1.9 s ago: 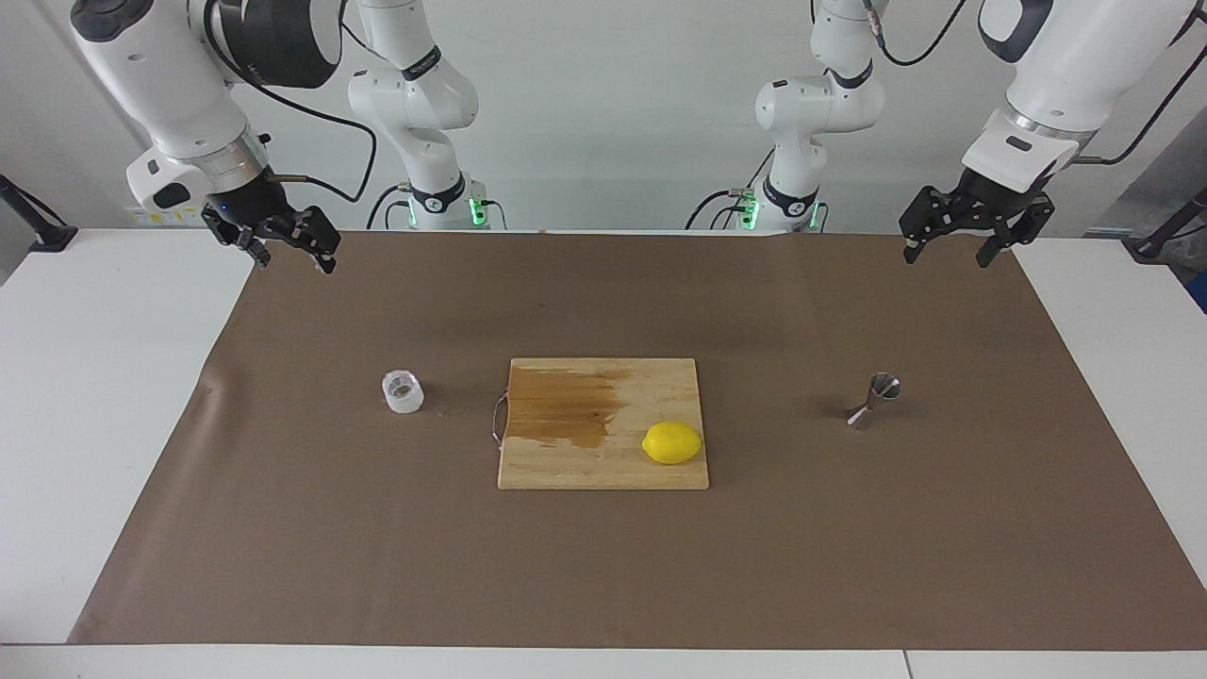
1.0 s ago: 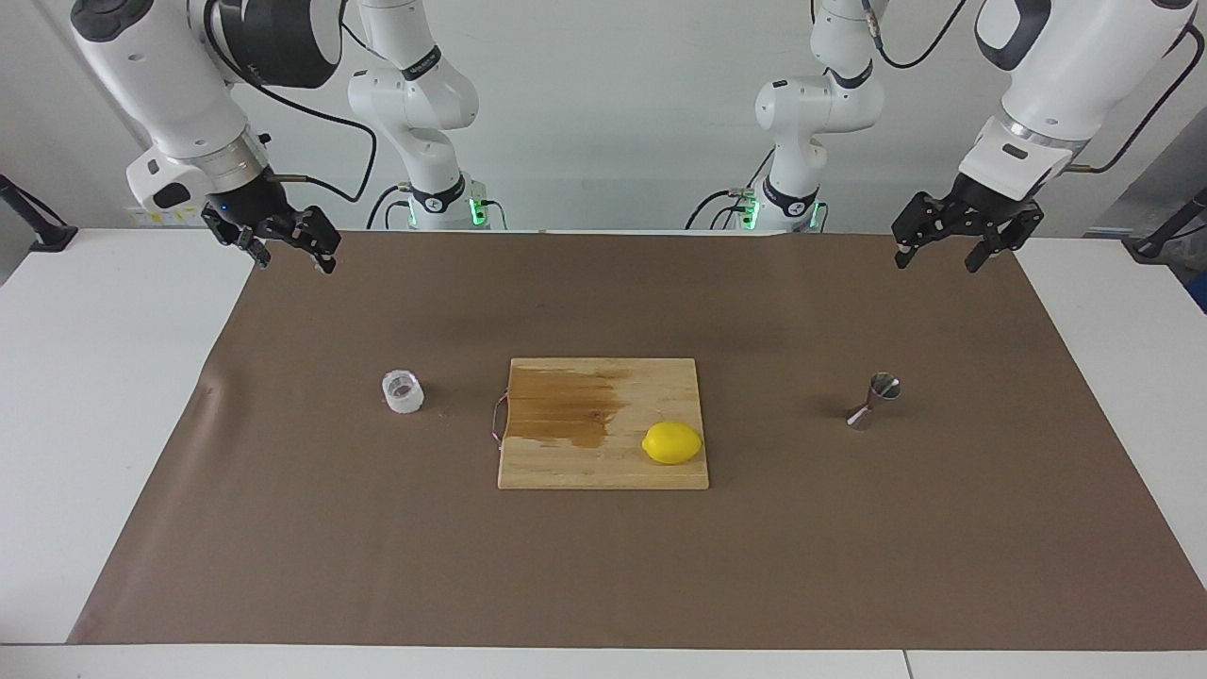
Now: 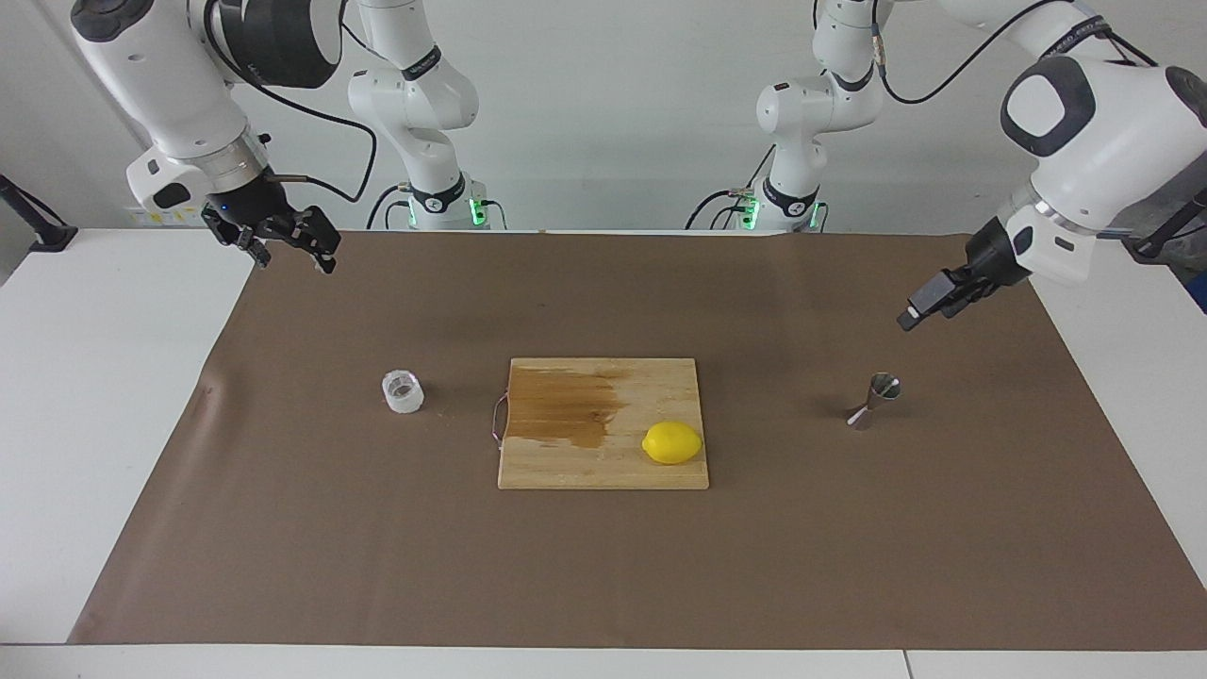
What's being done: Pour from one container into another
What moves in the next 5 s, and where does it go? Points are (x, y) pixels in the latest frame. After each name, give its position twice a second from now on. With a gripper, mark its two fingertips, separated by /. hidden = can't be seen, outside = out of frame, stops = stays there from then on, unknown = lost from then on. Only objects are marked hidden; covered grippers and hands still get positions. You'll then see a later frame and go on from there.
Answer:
robot's left gripper: (924, 379)/(911, 345) (933, 388)/(889, 351) (922, 395)/(874, 360) (910, 396)/(862, 362) (909, 399)/(861, 366) (900, 400)/(864, 375) (900, 400)/(865, 376) (905, 402)/(869, 380) stops

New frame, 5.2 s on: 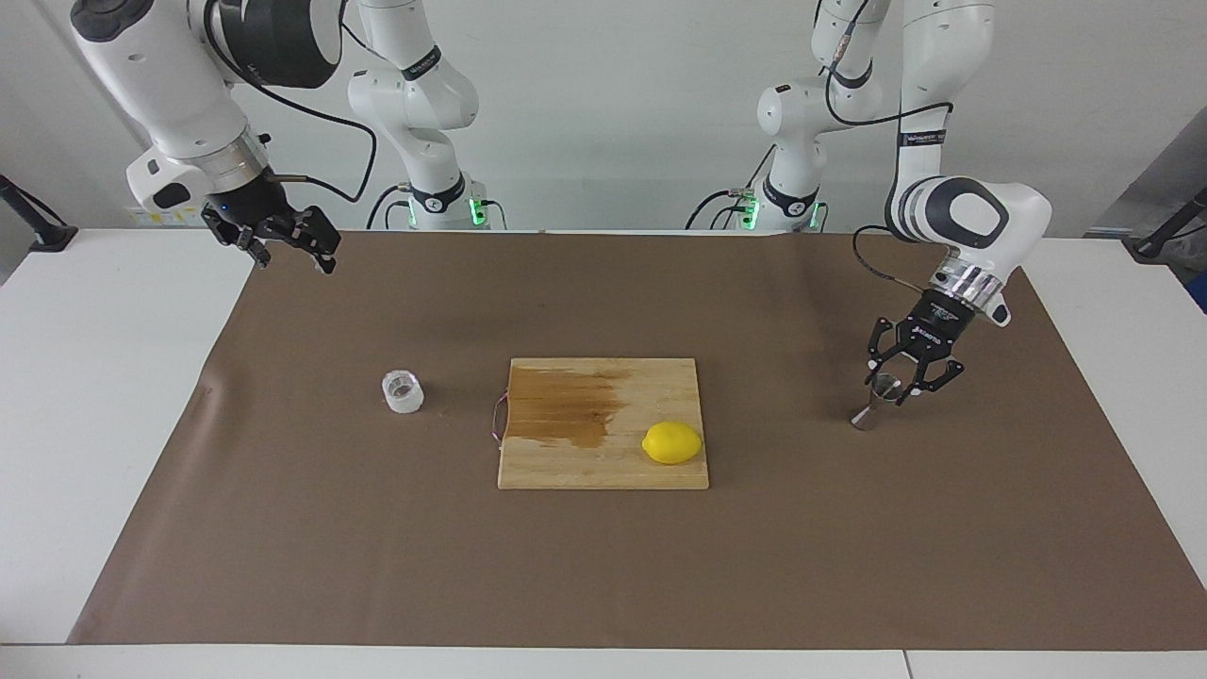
metal jigger: (873, 402) (873, 406) (871, 409) (869, 409) (721, 394) (609, 382) (563, 387) (553, 392) stops
robot's left gripper: (901, 404)/(872, 386) (901, 406)/(873, 389) (899, 407)/(872, 389) (872, 408)/(844, 386) (749, 395)/(723, 372) (622, 376)/(600, 354) (567, 386)/(547, 366) (565, 392)/(546, 372) (568, 395)/(549, 376) (574, 398)/(546, 371) (577, 382)/(538, 347)

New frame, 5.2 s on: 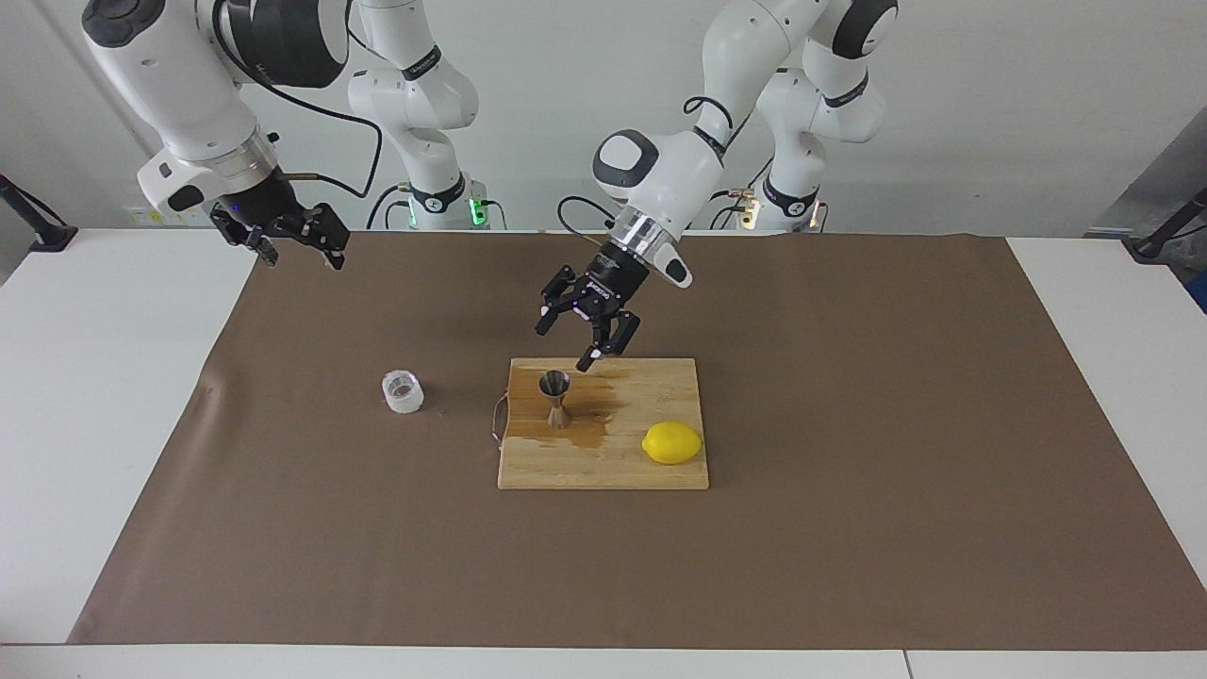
small clear cup: (402, 390) (402, 390) (402, 390) (402, 390) (402, 390) (402, 390) (402, 390) (404, 390) (410, 390) (429, 390) (489, 360)
robot's left gripper: (581, 370)/(541, 336) (633, 391)/(597, 356) (673, 404)/(665, 368) (706, 408)/(720, 376) (759, 396)/(795, 373) (838, 368)/(890, 357) (893, 330)/(952, 326) (919, 280)/(982, 278) (909, 274)/(973, 272) (908, 251)/(972, 249) (906, 252)/(970, 250)
robot's right gripper: (276, 261)/(338, 264) (272, 273)/(337, 254) (264, 313)/(315, 274) (295, 363)/(328, 316) (350, 409)/(379, 362) (388, 409)/(405, 363) (403, 418)/(417, 372) (408, 416)/(419, 378) (418, 411)/(424, 387) (447, 407)/(455, 379) (487, 384)/(498, 357)

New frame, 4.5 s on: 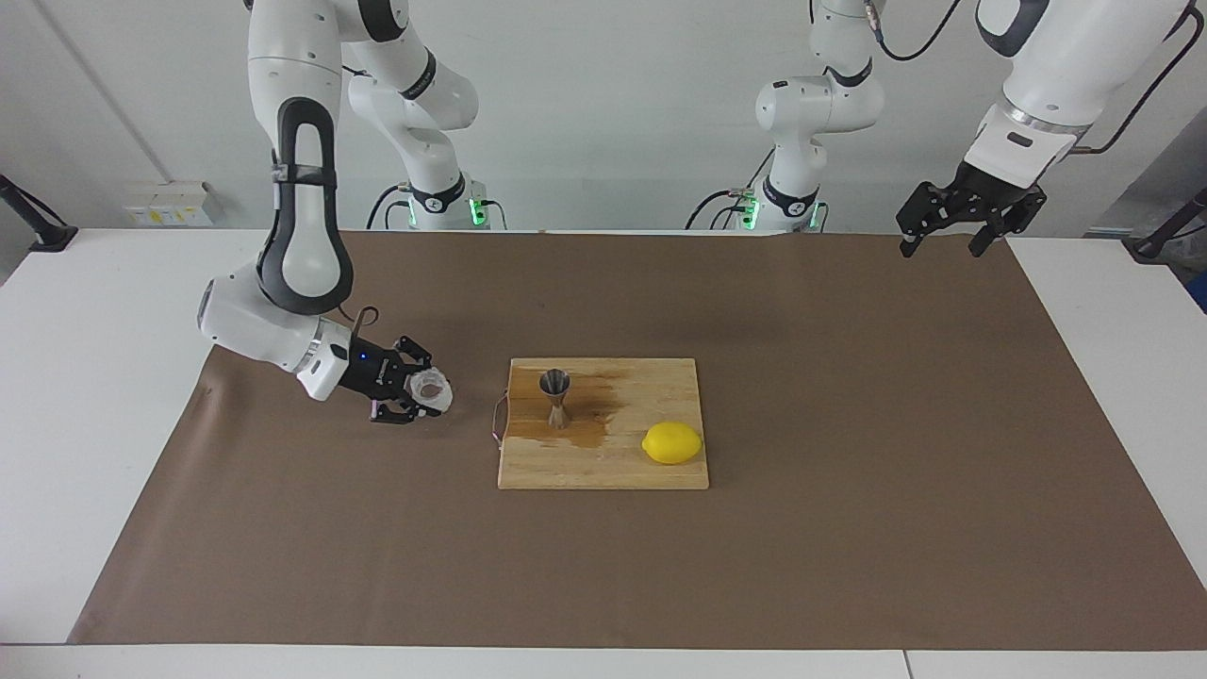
small clear cup: (430, 390) (492, 358) (508, 355) (522, 356) (529, 356) (531, 356) (532, 356) (532, 356) (527, 356) (479, 364) (413, 375)
robot's right gripper: (449, 404)/(457, 377) (490, 384)/(500, 356) (503, 381)/(516, 354) (518, 381)/(531, 355) (519, 381)/(531, 355) (521, 381)/(533, 355) (521, 381)/(533, 355) (520, 382)/(530, 356) (524, 383)/(530, 356) (501, 392)/(507, 365) (421, 401)/(427, 375)

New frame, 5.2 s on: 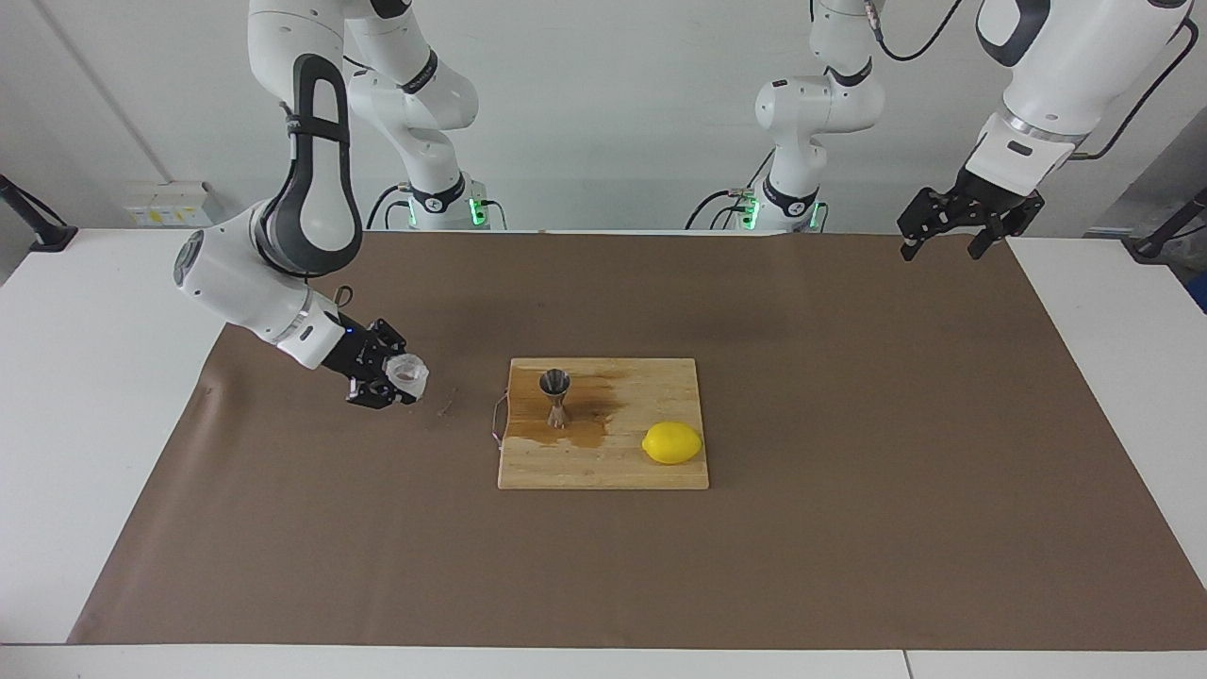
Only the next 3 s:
robot's right gripper: (406, 398)/(411, 373) (404, 409)/(408, 387) (392, 417)/(399, 377) (368, 388)/(384, 342) (351, 381)/(385, 338) (321, 350)/(372, 323) (336, 304)/(394, 304)

